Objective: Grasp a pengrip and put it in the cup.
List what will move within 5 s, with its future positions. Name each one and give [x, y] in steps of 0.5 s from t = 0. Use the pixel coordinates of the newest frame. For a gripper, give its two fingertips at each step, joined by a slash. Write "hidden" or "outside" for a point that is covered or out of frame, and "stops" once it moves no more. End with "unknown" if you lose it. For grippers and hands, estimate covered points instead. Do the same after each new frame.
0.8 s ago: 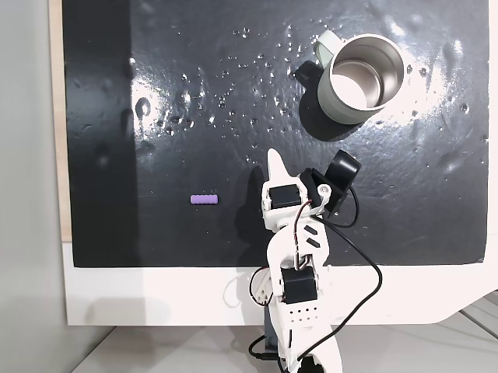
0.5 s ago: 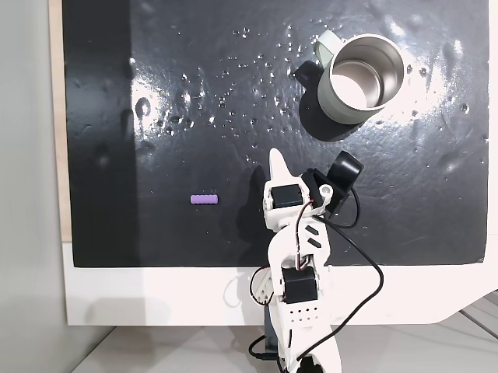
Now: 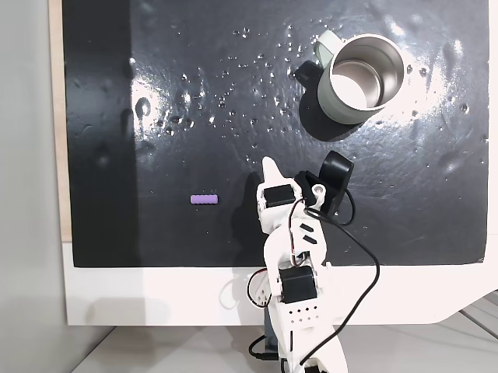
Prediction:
gripper: [274, 159]/[274, 159] [251, 167]/[251, 167] [226, 191]/[225, 177] [214, 209]/[216, 166] [206, 215]/[207, 172] [208, 225]/[207, 184] [211, 221]/[210, 186] [208, 209]/[208, 186] [210, 206]/[210, 205] [206, 196]/[206, 195] [188, 182]/[187, 181]

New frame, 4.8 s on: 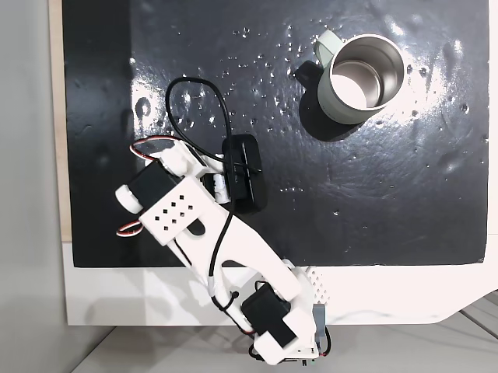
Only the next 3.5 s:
purple pen grip: hidden hidden hidden [338, 120] [355, 89] [379, 67] [363, 77] [347, 86]
gripper: [196, 188]/[196, 187] [183, 174]/[183, 173] [242, 141]/[242, 139] [330, 126]/[330, 125] [353, 87]/[353, 85] [383, 62]/[384, 60] [380, 66]/[397, 25] [376, 75]/[404, 8]

